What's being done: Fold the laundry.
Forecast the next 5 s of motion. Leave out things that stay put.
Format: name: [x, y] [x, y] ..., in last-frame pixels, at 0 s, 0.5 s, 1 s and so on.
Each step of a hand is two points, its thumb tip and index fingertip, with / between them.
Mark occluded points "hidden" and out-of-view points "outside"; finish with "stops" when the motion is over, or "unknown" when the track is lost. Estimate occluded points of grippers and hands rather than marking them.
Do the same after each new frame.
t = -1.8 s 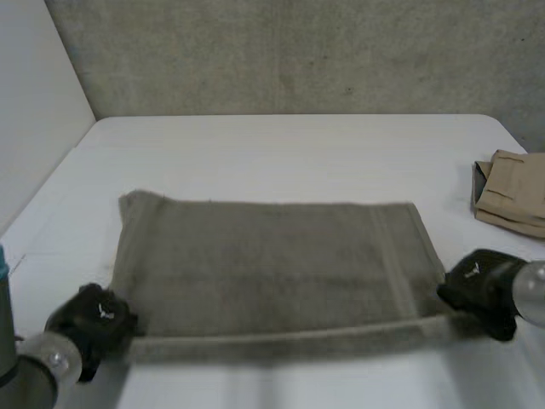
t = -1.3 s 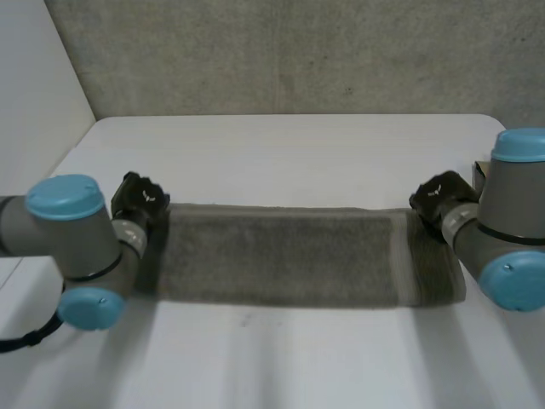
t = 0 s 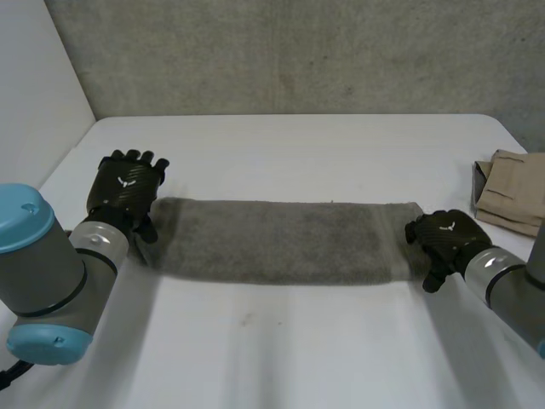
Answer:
grey towel: [290, 242] [349, 250] [339, 256] [347, 256] [356, 256] [363, 258] [368, 262] [373, 266] [347, 266] [321, 267] [317, 267]
left robot hand: [151, 239]/[164, 163] [149, 240]/[162, 164] [154, 268]/[169, 203] [190, 272]/[201, 218] [226, 275]/[234, 233] [220, 278]/[231, 231] [188, 281]/[204, 220] [155, 284]/[177, 208] [191, 278]/[214, 208] [227, 273]/[251, 209] [225, 276]/[246, 209]
right robot hand: [430, 288]/[410, 235] [536, 266]/[521, 232] [439, 203]/[423, 166] [474, 226]/[456, 187] [509, 249]/[489, 208] outside outside outside outside [386, 305]/[351, 232] [398, 290]/[367, 229]

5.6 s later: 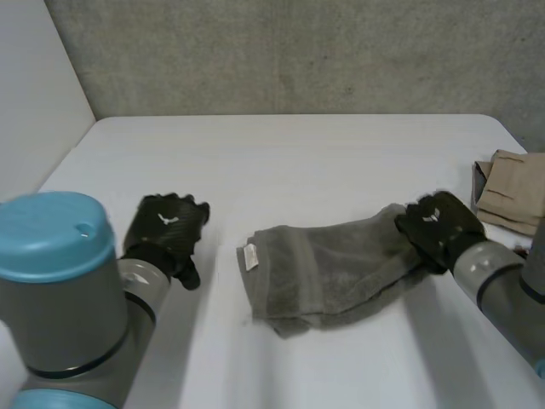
grey towel: [330, 268] [316, 273] [302, 277] [299, 277] [296, 278] [296, 278] [296, 278] [296, 278] [296, 278] [296, 278] [292, 263]
left robot hand: [192, 285]/[205, 210] [236, 277]/[251, 200] [280, 269]/[297, 191] [261, 282]/[277, 204] [243, 296]/[257, 218] [207, 236]/[223, 144] [224, 242]/[253, 146] [242, 247]/[277, 150] [245, 250]/[281, 155] stops
right robot hand: [423, 260]/[399, 223] [396, 253]/[373, 195] [369, 246]/[348, 167] [353, 267]/[330, 191] [337, 288]/[311, 215] [394, 276]/[376, 192] [371, 327]/[350, 245] [339, 342]/[311, 265] [323, 338]/[291, 271] [313, 331]/[279, 274] [304, 301]/[275, 253]

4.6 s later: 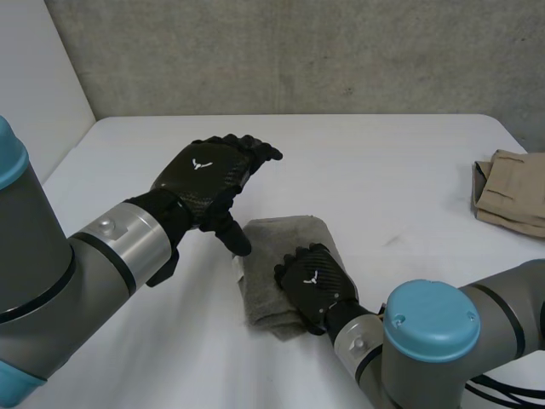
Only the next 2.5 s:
grey towel: [296, 277] [290, 260] [365, 217] [476, 135] [524, 157] [525, 176]
left robot hand: [245, 251]/[280, 157] [243, 251]/[277, 157] [241, 251]/[275, 158] [244, 254]/[277, 162] [247, 259]/[279, 169] [248, 262]/[280, 172]
right robot hand: [313, 329]/[279, 274] [302, 294]/[273, 247] [383, 241]/[361, 209] [497, 151]/[483, 116] outside outside

